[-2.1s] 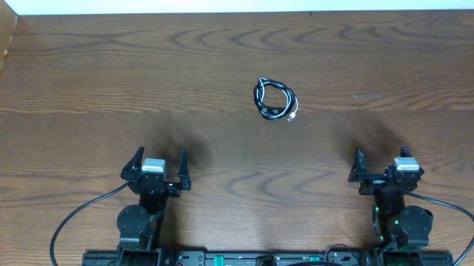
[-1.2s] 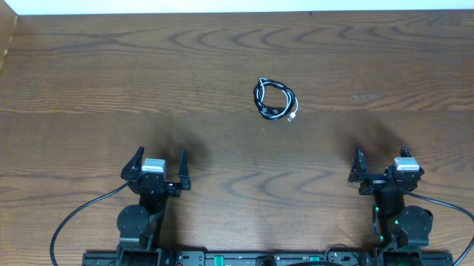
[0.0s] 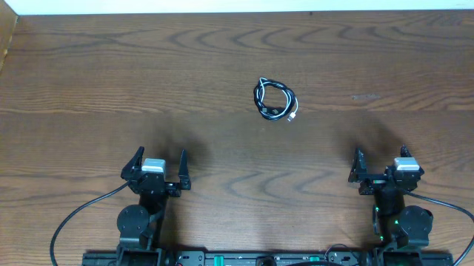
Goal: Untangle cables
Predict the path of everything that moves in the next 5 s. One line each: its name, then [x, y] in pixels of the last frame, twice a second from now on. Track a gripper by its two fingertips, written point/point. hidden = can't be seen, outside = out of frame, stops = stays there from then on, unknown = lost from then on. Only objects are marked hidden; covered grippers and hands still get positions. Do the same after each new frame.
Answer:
robot's left gripper: [144, 149]/[183, 152] [144, 149]/[183, 152] [145, 149]/[183, 152] [143, 139]/[182, 141] [142, 117]/[183, 120] [159, 91]/[198, 95] [182, 89]/[215, 91] [232, 67]/[255, 66] [253, 87]/[273, 86] [253, 92]/[270, 92] [252, 92]/[267, 92]
robot's right gripper: [358, 148]/[400, 147] [358, 148]/[400, 147] [355, 149]/[397, 147] [349, 152]/[392, 145] [351, 145]/[395, 135] [339, 122]/[377, 112] [318, 121]/[346, 114] [324, 117]/[347, 113] [324, 122]/[348, 120] [325, 125]/[348, 123] [326, 125]/[350, 123]

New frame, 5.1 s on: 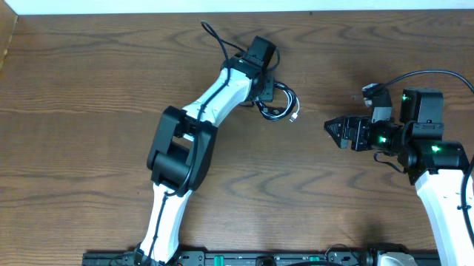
black cable: [276, 100] [276, 102] [274, 102] [272, 100] [268, 103] [269, 106] [273, 108] [278, 109] [282, 110] [285, 111] [286, 111]
white cable: [278, 100] [279, 103] [278, 103] [276, 102] [270, 104] [270, 108] [274, 109] [278, 110] [282, 111] stops
robot's left gripper: [253, 94]/[267, 94] [260, 96]/[261, 96] [258, 81]/[260, 81] [248, 98]/[250, 97] [247, 99]/[249, 99] [258, 106]/[259, 106] [266, 113]/[267, 113] [262, 108]/[264, 107] [276, 112]/[277, 111] [269, 104]/[270, 104] [270, 104]/[271, 104]
robot's right gripper: [326, 125]/[350, 123] [326, 125]/[350, 123] [324, 109]/[346, 109] [297, 110]/[297, 110] [265, 115]/[265, 115] [264, 111]/[264, 111] [275, 101]/[275, 101] [284, 110]/[284, 110] [288, 121]/[288, 121] [297, 100]/[307, 104] [296, 111]/[310, 117]

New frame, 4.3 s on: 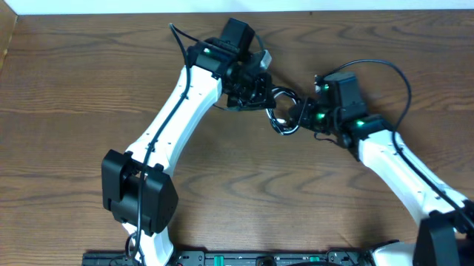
black cable: [284, 111] [286, 111] [287, 111] [289, 112] [298, 115] [299, 115] [299, 115] [300, 117] [301, 112] stops
white cable: [284, 112] [285, 112] [286, 112] [289, 112] [297, 115] [299, 116] [300, 116] [300, 117] [301, 113] stops
robot's left gripper: [271, 105]/[272, 105] [269, 104]/[271, 104] [275, 106]/[277, 105] [270, 107]/[273, 107] [253, 104]/[265, 104] [266, 113]/[280, 113] [270, 108]/[284, 106] [274, 110]/[282, 109] [249, 107]/[256, 106] [276, 100]/[280, 99] [277, 103]/[281, 103]
robot's right gripper: [291, 109]/[295, 111] [299, 105]/[313, 110] [290, 112]/[299, 116] [297, 116]/[297, 116] [309, 118]/[309, 118] [310, 119]/[310, 119] [310, 119]/[310, 120] [310, 119]/[311, 120] [307, 109]/[307, 109] stops

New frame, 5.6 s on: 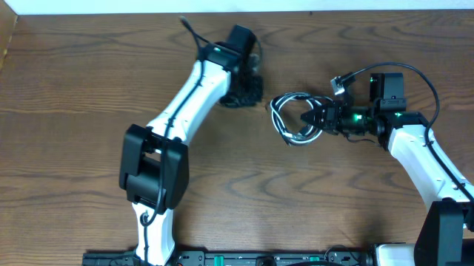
black cable: [298, 118] [302, 120] [306, 120] [307, 118] [310, 118] [314, 117] [311, 116] [306, 116] [301, 115] stops
white cable: [296, 119] [301, 121] [305, 120] [307, 118] [307, 117] [308, 116] [306, 115] [302, 115] [299, 115] stops
robot's left gripper: [249, 102]/[251, 102] [244, 104]/[245, 104] [267, 107]/[277, 104] [279, 117]/[290, 115] [286, 115]/[291, 114] [285, 110]/[287, 109] [254, 90]/[255, 90] [265, 103]/[273, 103] [261, 95]/[272, 96] [269, 103]/[279, 105] [268, 106]/[277, 107]
robot's right gripper: [303, 118]/[303, 118] [309, 123]/[309, 123] [313, 117]/[313, 117] [314, 116]/[314, 116] [314, 116]/[314, 116] [325, 121]/[325, 121] [338, 121]/[339, 121] [312, 108]/[312, 108] [308, 111]/[308, 111] stops

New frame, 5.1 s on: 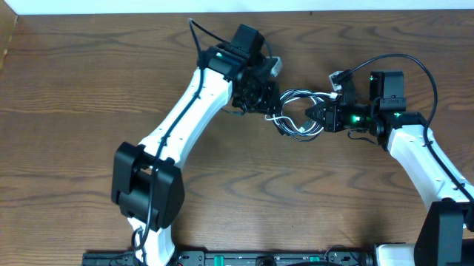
black cable: [300, 115] [302, 115] [305, 115] [309, 115] [322, 124] [321, 130] [292, 131] [287, 132] stops
white cable: [298, 115] [301, 114] [304, 114] [308, 114] [320, 122] [319, 127] [291, 128] [286, 128] stops
robot's left gripper: [271, 109]/[280, 110] [276, 108]/[279, 108] [279, 111]/[285, 110] [282, 109]/[283, 108] [272, 104]/[273, 104] [231, 75]/[233, 75] [237, 81]/[238, 81] [260, 92]/[264, 93] [278, 105]/[283, 108] [270, 109]/[278, 115] [274, 114]/[275, 114]
robot's right gripper: [307, 112]/[308, 112] [307, 111]/[308, 111] [307, 111]/[308, 111] [307, 112]/[307, 112] [321, 125]/[321, 125] [337, 124]/[337, 124] [304, 124]/[327, 124] [332, 114]/[357, 123] [335, 117]/[360, 127] stops

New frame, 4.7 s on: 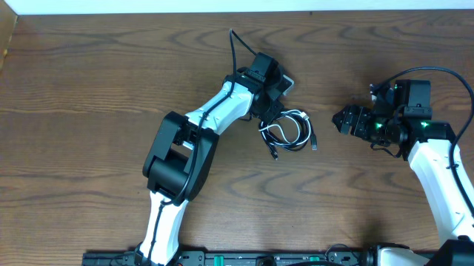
black cable: [287, 132] [284, 127] [260, 109] [276, 108] [284, 112] [291, 120] [288, 120] [273, 140] [270, 146] stops
white cable: [286, 128] [284, 123] [263, 112] [278, 115] [286, 123] [294, 133] [290, 125] [278, 135] [275, 139] stops
robot's left gripper: [271, 112]/[277, 116] [268, 111]/[269, 112] [276, 82]/[277, 83] [283, 87]/[284, 88] [291, 91]/[292, 91] [284, 73]/[285, 74] [250, 92]/[251, 92] [252, 97]/[253, 97] [261, 114]/[271, 119] [260, 116]/[272, 123] [259, 116]/[264, 120]
robot's right gripper: [334, 118]/[360, 127] [334, 116]/[360, 125] [308, 102]/[325, 104] [292, 103]/[307, 108] [277, 98]/[289, 107] [283, 117]/[283, 117] [281, 101]/[288, 106] [309, 118]/[321, 127] [337, 107]/[353, 116] [336, 114]/[352, 122] [334, 114]/[351, 122]

